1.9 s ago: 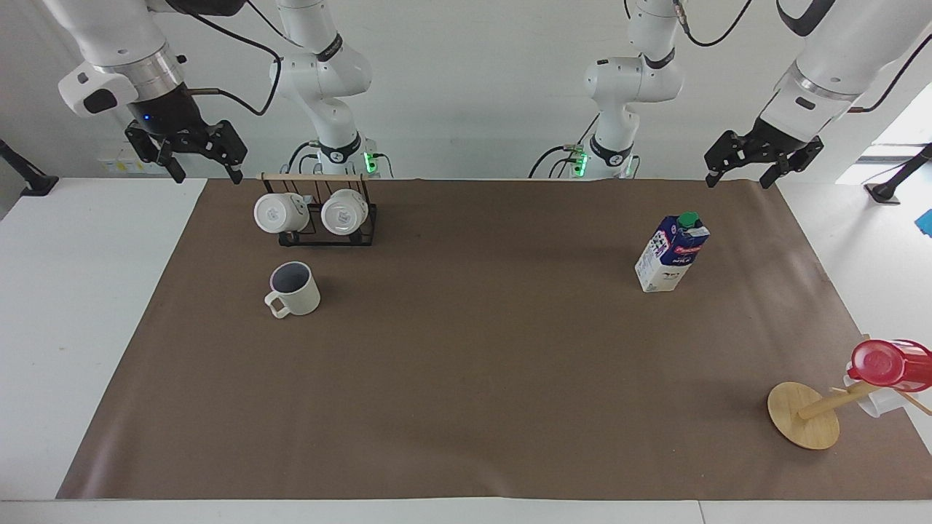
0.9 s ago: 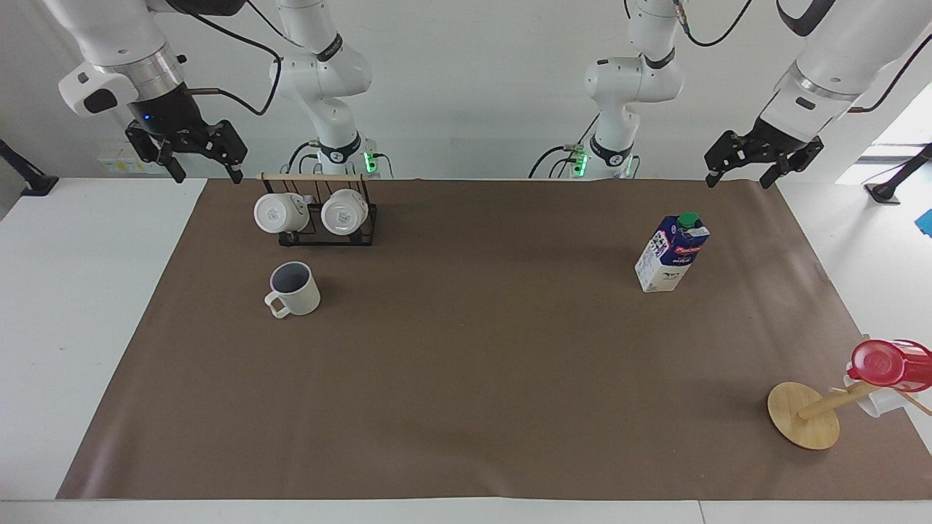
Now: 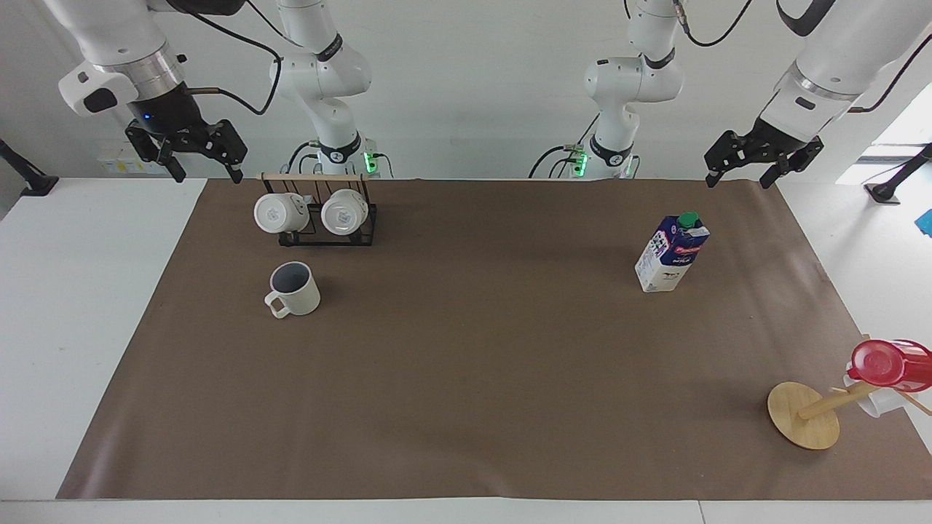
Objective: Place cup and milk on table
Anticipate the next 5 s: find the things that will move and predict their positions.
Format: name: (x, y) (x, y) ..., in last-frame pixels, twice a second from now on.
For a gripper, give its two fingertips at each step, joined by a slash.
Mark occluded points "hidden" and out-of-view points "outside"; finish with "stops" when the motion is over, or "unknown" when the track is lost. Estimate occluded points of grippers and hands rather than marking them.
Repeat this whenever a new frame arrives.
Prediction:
robot's right gripper: (183, 178)/(236, 179) (185, 177)/(238, 178) (177, 174)/(231, 177) (178, 173)/(232, 176) (193, 182)/(247, 183) (235, 219)/(286, 217) (278, 262)/(322, 262) (286, 274)/(328, 274) (288, 281)/(328, 281) (292, 284)/(325, 284) (308, 287)/(310, 287)

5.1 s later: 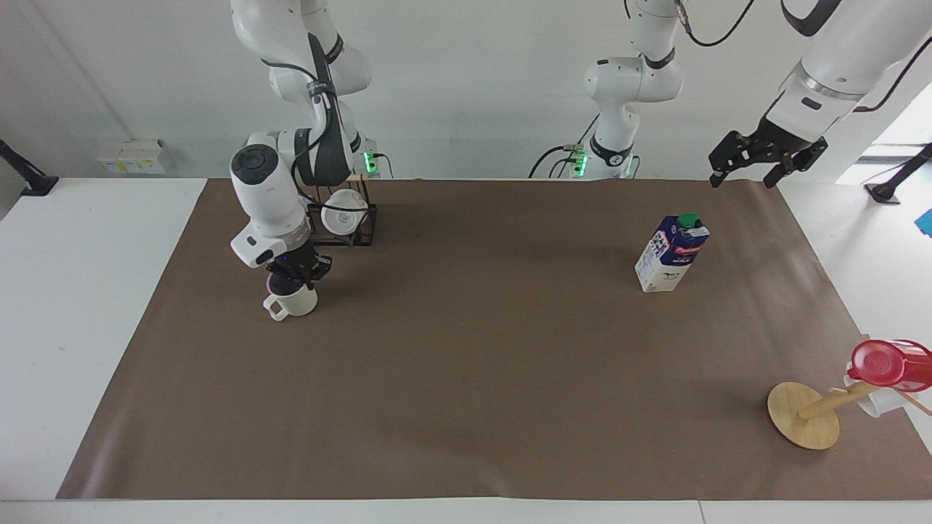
white mug with dark interior: (291, 293) (293, 300) (312, 295) (373, 277) (426, 271) (457, 281) stops
robot's left gripper: (717, 183)/(767, 183) (718, 181)/(768, 181) (718, 180)/(767, 179) (708, 180)/(754, 180) (698, 183)/(744, 184) (691, 198)/(735, 198) (685, 211)/(728, 211) (677, 221)/(720, 221) (667, 235)/(708, 235) (664, 238)/(704, 238) (668, 241)/(692, 241)
robot's right gripper: (308, 287)/(310, 287) (310, 294)/(312, 294) (328, 285)/(330, 286) (395, 269)/(396, 269) (448, 264)/(450, 264) (475, 276)/(477, 276) (473, 276)/(479, 277) (457, 266)/(495, 269) (429, 248)/(472, 252) (376, 250)/(420, 255) (312, 235)/(358, 239)

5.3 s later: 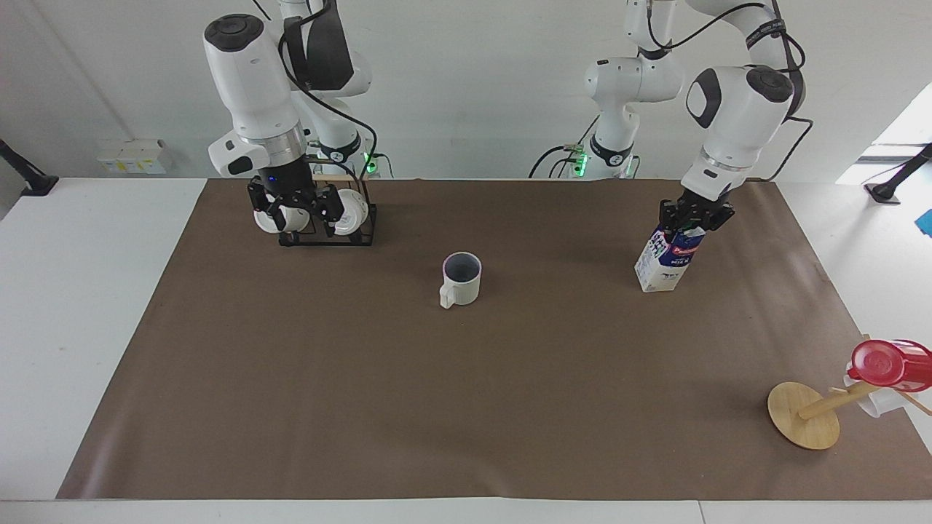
blue and white milk carton: (671, 253) (666, 253) (635, 249) (576, 250) (547, 258) (523, 266) stops
robot's left gripper: (669, 241)/(691, 241) (674, 240)/(692, 240) (633, 233)/(651, 232) (575, 234)/(593, 233) (519, 247)/(537, 246) (517, 253)/(535, 252) (518, 255)/(535, 253) (514, 255)/(540, 252) (515, 245)/(558, 240) (579, 230)/(625, 223) (652, 226)/(701, 219)
robot's right gripper: (283, 228)/(329, 234) (269, 219)/(317, 225) (225, 193)/(273, 201) (188, 171)/(239, 177) (190, 173)/(242, 179) (188, 177)/(240, 183) (192, 167)/(243, 172) stops

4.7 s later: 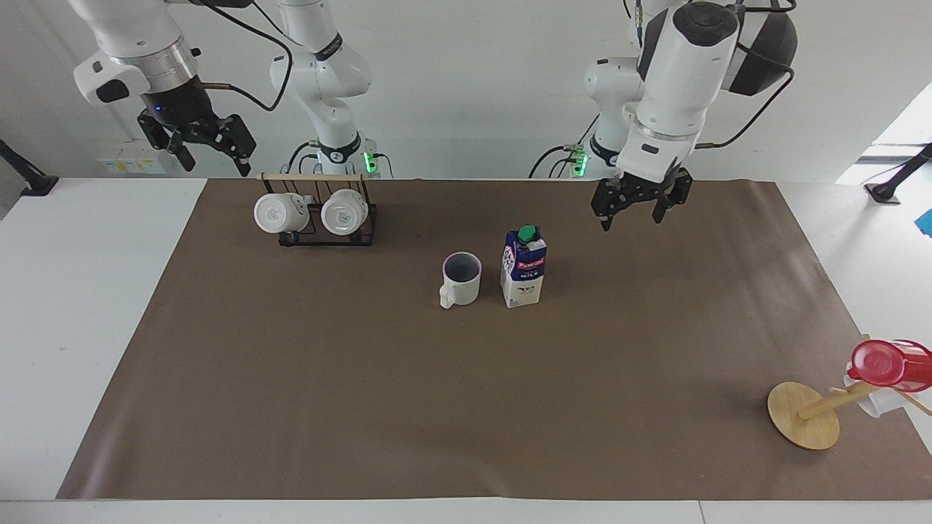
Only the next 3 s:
robot's left gripper: (610, 227)/(658, 220) (664, 222)/(713, 215) (693, 209)/(742, 203) (696, 204)/(744, 200) (693, 203)/(741, 200) (700, 203)/(747, 199) (703, 201)/(750, 197)

